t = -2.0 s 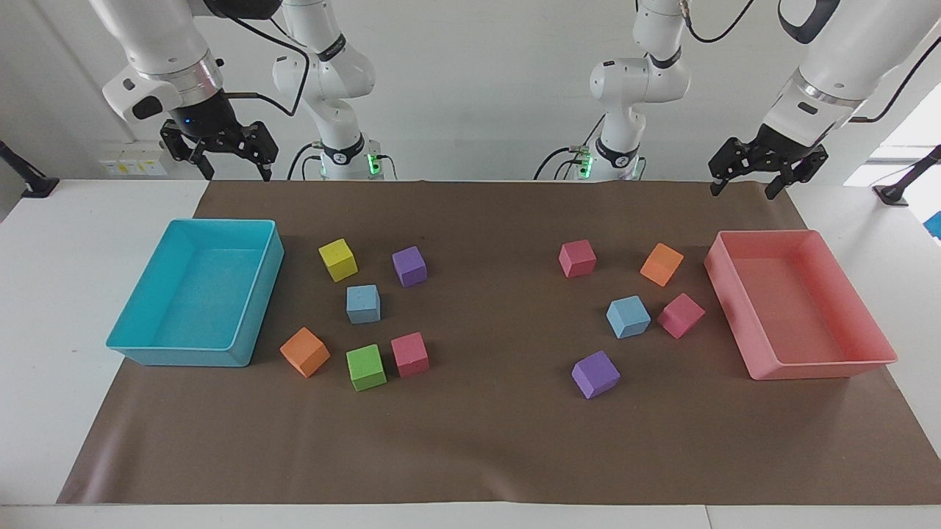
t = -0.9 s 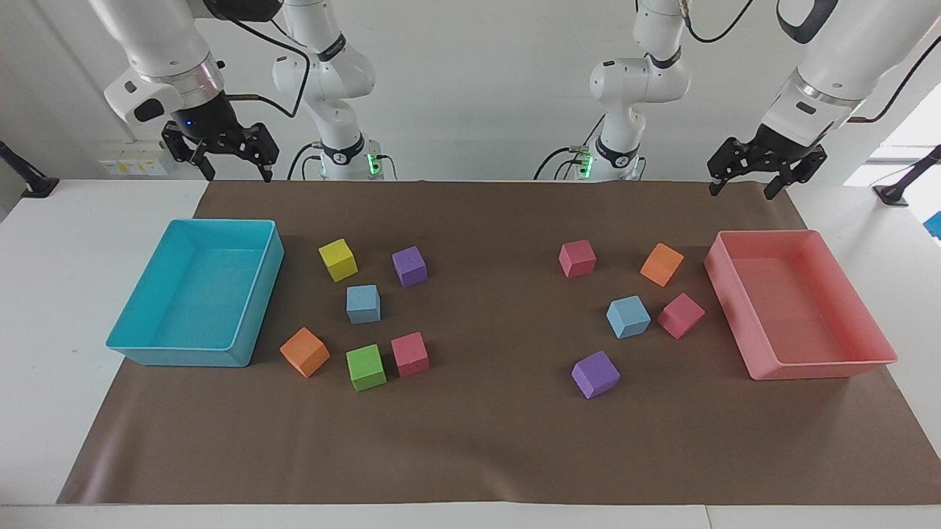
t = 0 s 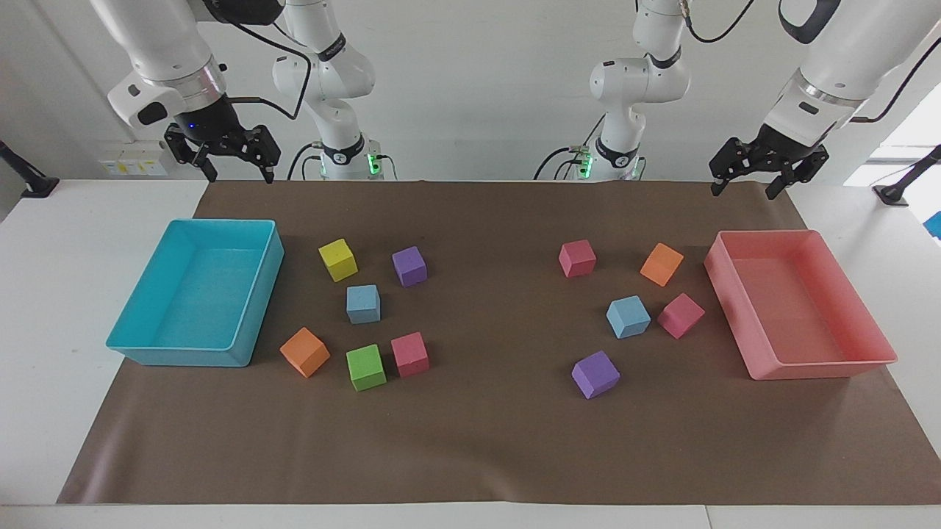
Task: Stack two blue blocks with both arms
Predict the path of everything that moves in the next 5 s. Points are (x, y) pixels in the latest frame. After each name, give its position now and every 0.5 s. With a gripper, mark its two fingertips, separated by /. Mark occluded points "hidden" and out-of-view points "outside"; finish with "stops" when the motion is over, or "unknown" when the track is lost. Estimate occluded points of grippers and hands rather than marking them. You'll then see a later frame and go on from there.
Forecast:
robot's right gripper: (215, 179)/(268, 180) (214, 182)/(267, 184) (217, 188)/(269, 190) (223, 196)/(275, 197) (254, 228)/(305, 226) (320, 277)/(365, 275) (333, 291)/(374, 291) (335, 302)/(375, 302) (340, 303)/(379, 302) (341, 302)/(380, 300) (349, 303)/(375, 302)

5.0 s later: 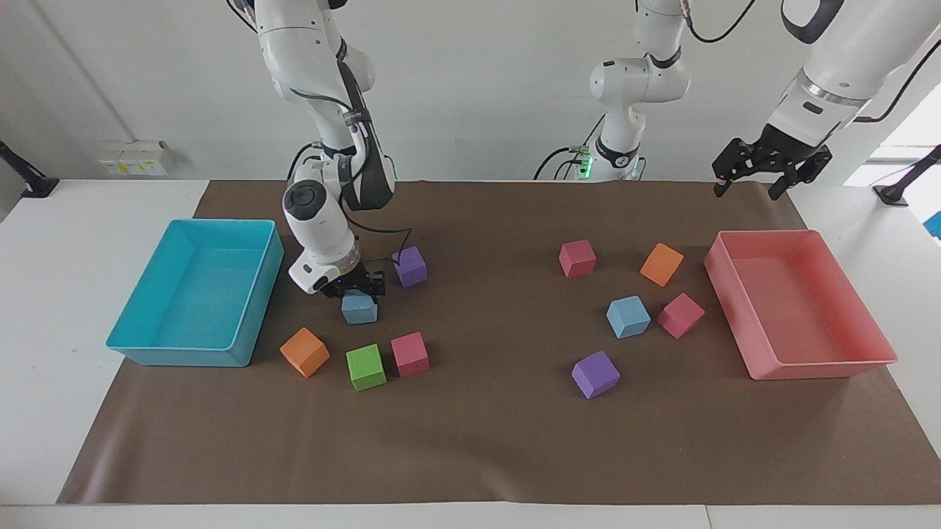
blue block: (359, 306) (360, 307) (346, 293) (380, 292) (436, 303) (472, 309) (491, 312) stops
robot's left gripper: (722, 193)/(773, 195) (722, 194)/(774, 197) (722, 195)/(774, 197) (722, 195)/(773, 197) (722, 195)/(773, 197) (722, 196)/(774, 199) (723, 199)/(775, 202) (724, 205)/(776, 207) (724, 211)/(777, 214) (719, 225)/(771, 228) (688, 251)/(738, 254)
robot's right gripper: (348, 303)/(375, 302) (348, 303)/(373, 301) (330, 282)/(356, 278) (364, 286)/(391, 284) (416, 300)/(443, 299) (460, 307)/(486, 307) (481, 307)/(505, 307) (482, 307)/(507, 307) (481, 307)/(505, 308) (471, 307)/(510, 308) (472, 302)/(513, 303)

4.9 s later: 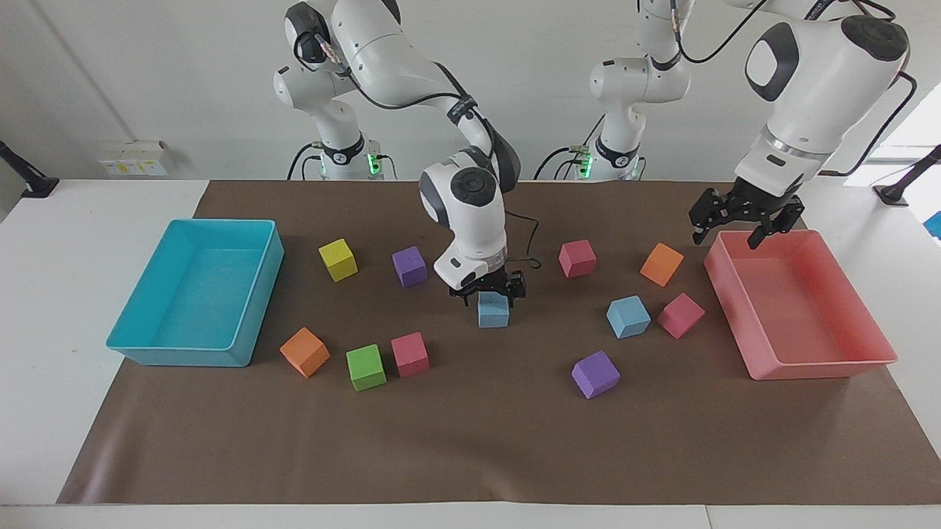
blue block: (628, 316) (628, 316) (628, 316) (628, 316) (627, 316) (627, 316) (628, 316) (632, 312) (621, 304) (595, 300) (525, 290)
robot's left gripper: (702, 240)/(754, 244) (645, 284)/(690, 284) (622, 323)/(662, 319) (613, 323)/(652, 318) (611, 322)/(643, 317) (615, 321)/(638, 318) (613, 321)/(635, 318) (620, 315)/(644, 312) (613, 306)/(638, 303) (554, 296)/(581, 297) (508, 286)/(534, 290)
robot's right gripper: (468, 305)/(509, 306) (466, 301)/(508, 303) (454, 309)/(494, 304) (449, 323)/(464, 318) (449, 323)/(450, 322) (463, 322)/(463, 322) stops

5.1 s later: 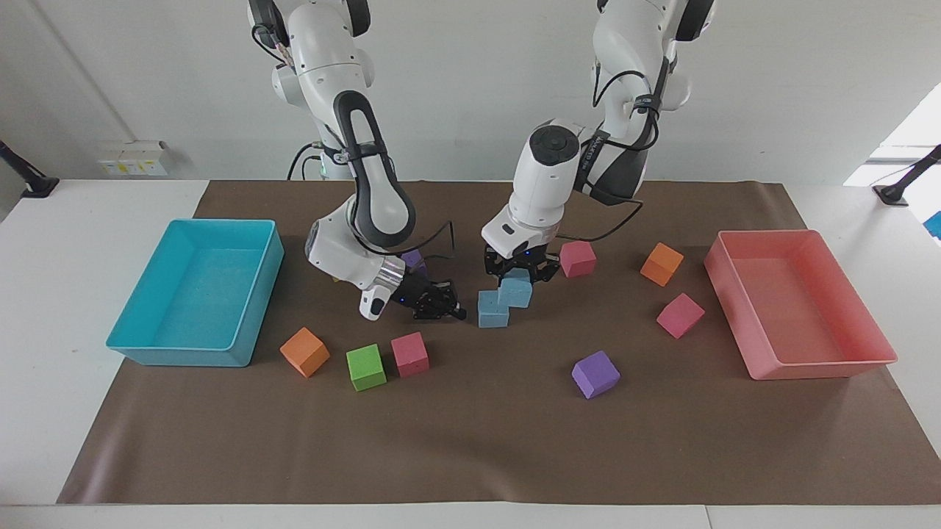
blue block: (515, 288) (500, 291) stops
robot's left gripper: (503, 286)/(529, 290) (485, 290)/(510, 293) (484, 292)/(509, 294) (482, 294)/(507, 296) (481, 296)/(506, 298) (481, 296)/(506, 298) (473, 294)/(514, 297) (472, 294)/(513, 297) (477, 282)/(520, 285) (517, 266)/(562, 270) (610, 245)/(658, 249)
robot's right gripper: (464, 317)/(464, 317) (464, 317)/(464, 317) (464, 317)/(464, 317) (464, 317)/(464, 317) (464, 317)/(464, 317) (464, 317)/(464, 317) (464, 317)/(464, 317) (464, 317)/(464, 317) (462, 318)/(462, 318) (448, 314)/(448, 313) (395, 318)/(421, 303)

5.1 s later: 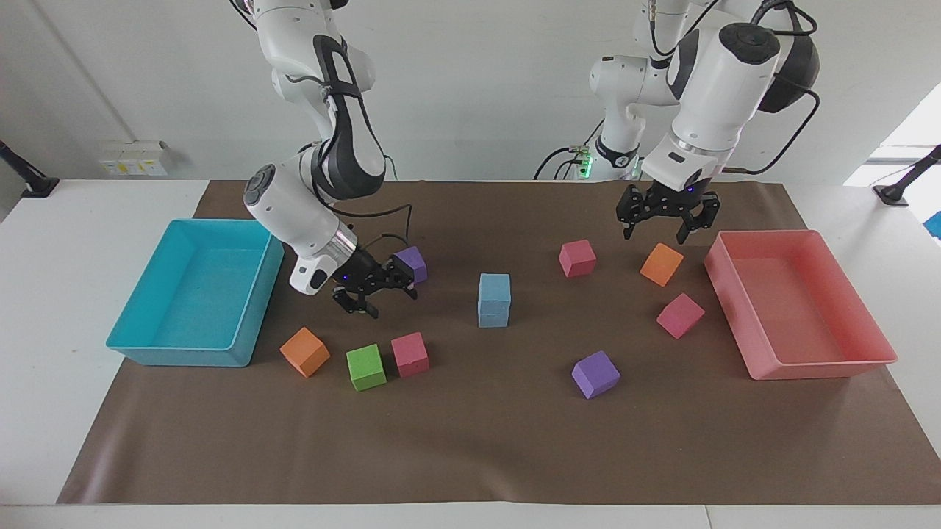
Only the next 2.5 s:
robot's left gripper: (627, 239)/(676, 243) (670, 219)/(721, 222) (671, 218)/(722, 222) (680, 216)/(731, 219) (682, 206)/(734, 209) (681, 202)/(732, 204)
robot's right gripper: (381, 316)/(415, 299) (351, 309)/(392, 295) (308, 290)/(353, 278) (278, 266)/(326, 255) (258, 210)/(307, 207) (219, 166)/(272, 167)

